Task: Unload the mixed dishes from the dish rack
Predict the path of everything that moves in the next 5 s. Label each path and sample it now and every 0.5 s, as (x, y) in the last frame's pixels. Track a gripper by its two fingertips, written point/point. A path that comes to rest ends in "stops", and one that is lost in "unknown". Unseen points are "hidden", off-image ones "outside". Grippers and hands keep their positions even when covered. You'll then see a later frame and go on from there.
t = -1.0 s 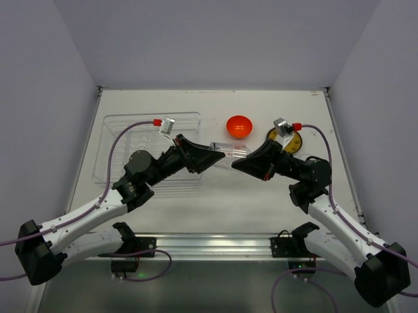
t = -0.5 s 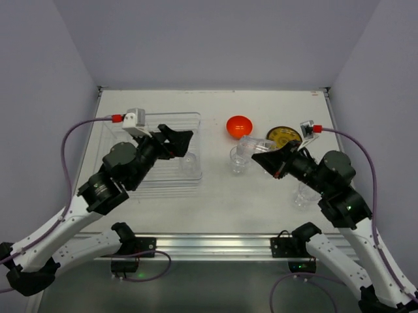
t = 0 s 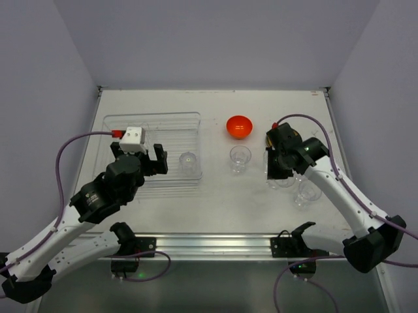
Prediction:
clear drinking glass: (280, 177) (275, 182) stops
clear drinking glass: (188, 163) (188, 163) (188, 163) (188, 163) (188, 163) (188, 163) (188, 163) (188, 163) hidden (208, 153) (227, 164)
robot's left gripper: (139, 151)/(166, 152) (136, 152)/(163, 154) (136, 152)/(163, 154) (147, 156)/(173, 156) (171, 158)/(195, 154) (176, 162)/(197, 158) (178, 163)/(196, 158) (177, 163)/(193, 158) (170, 157)/(187, 152) (201, 145)/(213, 146) (222, 157)/(224, 162)
robot's right gripper: (270, 177)/(271, 177) (267, 185)/(267, 185) (262, 184)/(263, 184) (260, 181)/(272, 181) (265, 168)/(289, 168) (267, 172)/(291, 171) (264, 175)/(287, 173) (262, 176)/(284, 173) (259, 174)/(281, 173) (239, 174)/(252, 167) (237, 185)/(236, 173)

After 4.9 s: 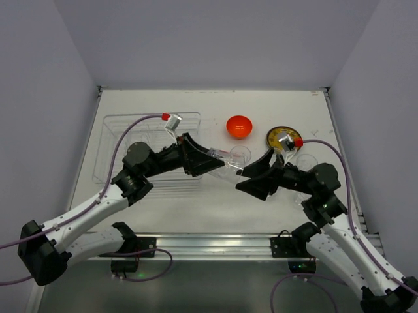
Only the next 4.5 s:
clear drinking glass: (226, 165) (235, 161) (244, 156) (245, 165) (242, 183) stops
robot's left gripper: (222, 157)/(224, 162) (223, 160)/(225, 164) (222, 156)/(228, 162) (138, 141)/(163, 135) (119, 157)/(146, 153) (117, 158)/(144, 154) (118, 158)/(145, 154) (113, 154)/(139, 147) (109, 152)/(134, 143) (100, 153)/(126, 145)
robot's right gripper: (237, 185)/(236, 173) (235, 178)/(233, 173) (236, 173)/(236, 173) (243, 169)/(243, 169) (235, 187)/(235, 187) (228, 187)/(228, 187) (228, 189)/(234, 186) (224, 179)/(244, 173) (287, 142)/(314, 146) (314, 163)/(342, 168)

